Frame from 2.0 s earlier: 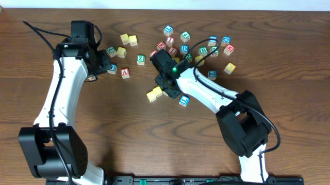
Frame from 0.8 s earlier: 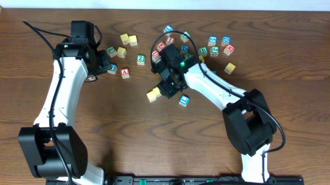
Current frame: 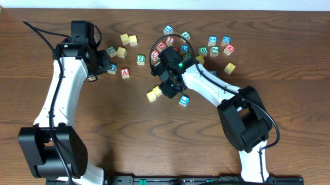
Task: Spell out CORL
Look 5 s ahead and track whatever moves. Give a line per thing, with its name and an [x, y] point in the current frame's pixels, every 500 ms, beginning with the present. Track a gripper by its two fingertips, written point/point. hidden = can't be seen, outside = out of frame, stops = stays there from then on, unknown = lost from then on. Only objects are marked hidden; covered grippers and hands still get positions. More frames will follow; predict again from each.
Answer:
yellow C block: [152, 97] [152, 97] [152, 97] [150, 97] [147, 99] [145, 100] stops
yellow O block: [157, 91] [157, 91] [157, 91] [156, 93] [154, 94] [151, 95] stops
robot's left gripper: [100, 68]/[101, 67] [100, 68]/[101, 67] [100, 68]/[101, 67] [100, 68]/[101, 67] [100, 68]/[101, 67] [100, 68]/[101, 67] [100, 68]/[102, 68] [111, 83]/[112, 83] [114, 81]/[115, 81] stops
robot's right gripper: [165, 92]/[169, 89] [167, 85]/[170, 83] [163, 88]/[169, 83] [161, 90]/[169, 84] [158, 92]/[168, 87] [155, 91]/[167, 89] [154, 87]/[166, 85] [175, 84]/[179, 83] [179, 93]/[190, 88] [177, 104]/[187, 95] [179, 98]/[184, 95]

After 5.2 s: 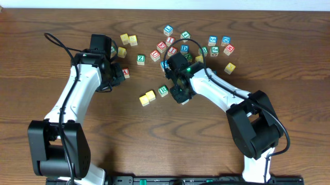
yellow C block: [144, 101] [144, 101] [144, 101] [144, 101] [144, 101] [144, 101] [144, 101] [144, 101] [144, 101] [148, 98] [151, 96]
yellow O block: [151, 96] [151, 96] [151, 96] [151, 96] [151, 96] [151, 96] [151, 96] [151, 96] [151, 96] [154, 94] [158, 92]
blue L block: [184, 99] [180, 93] [180, 89] [184, 88] [187, 88] stops
robot's left gripper: [114, 81]/[115, 81] [114, 81]/[115, 81] [114, 80]/[115, 80] [114, 80]/[115, 80] [114, 79]/[115, 79] [114, 81]/[115, 80] [118, 93]/[119, 92] [128, 99]/[129, 99] [137, 104]/[137, 104] [144, 100]/[145, 100] [146, 96]/[146, 96]
robot's right gripper: [179, 96]/[183, 94] [175, 89]/[179, 88] [178, 84]/[182, 83] [181, 81]/[186, 81] [179, 82]/[190, 83] [173, 72]/[181, 71] [169, 77]/[169, 77] [169, 81]/[169, 81] [167, 84]/[167, 84] [166, 87]/[166, 87] [170, 91]/[170, 91]

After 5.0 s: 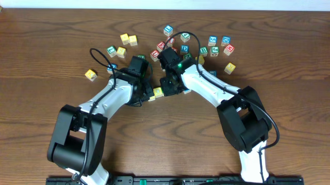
yellow C block: [151, 96] [155, 96] [156, 96] [159, 95] [161, 95] [163, 95] [161, 94] [159, 94] stops
yellow O block: [158, 92] [161, 93] [163, 93] [166, 92] [168, 92] [170, 92] [168, 92] [167, 92] stops
robot's left gripper: [146, 96]/[146, 96] [149, 96]/[150, 96] [151, 96]/[151, 96] [156, 95]/[157, 95] [158, 95]/[158, 94] [158, 94]/[159, 94] [156, 93]/[157, 93] [151, 92]/[152, 92] [103, 57]/[115, 54] [61, 56]/[89, 46] [61, 56]/[89, 46]
robot's right gripper: [170, 91]/[170, 91] [175, 93]/[175, 93] [176, 92]/[176, 92] [195, 78]/[195, 78] [193, 83]/[193, 83] [192, 85]/[192, 85] [188, 87]/[188, 87] [187, 88]/[189, 87] [203, 65]/[218, 66] [225, 58]/[256, 63] [228, 49]/[259, 53]

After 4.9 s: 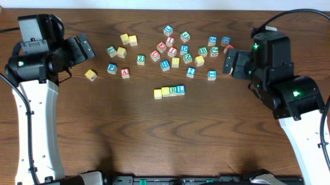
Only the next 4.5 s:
robot's left gripper: [61, 56]/[89, 46] [61, 56]/[89, 46] [61, 56]/[89, 46] [61, 56]/[89, 46] [61, 57]/[89, 46] [62, 78]/[93, 73] [77, 110]/[105, 107] [75, 108]/[104, 105] stops
robot's right gripper: [227, 53]/[259, 57] [254, 75]/[284, 81] [247, 98]/[273, 103] [241, 103]/[266, 106] stops

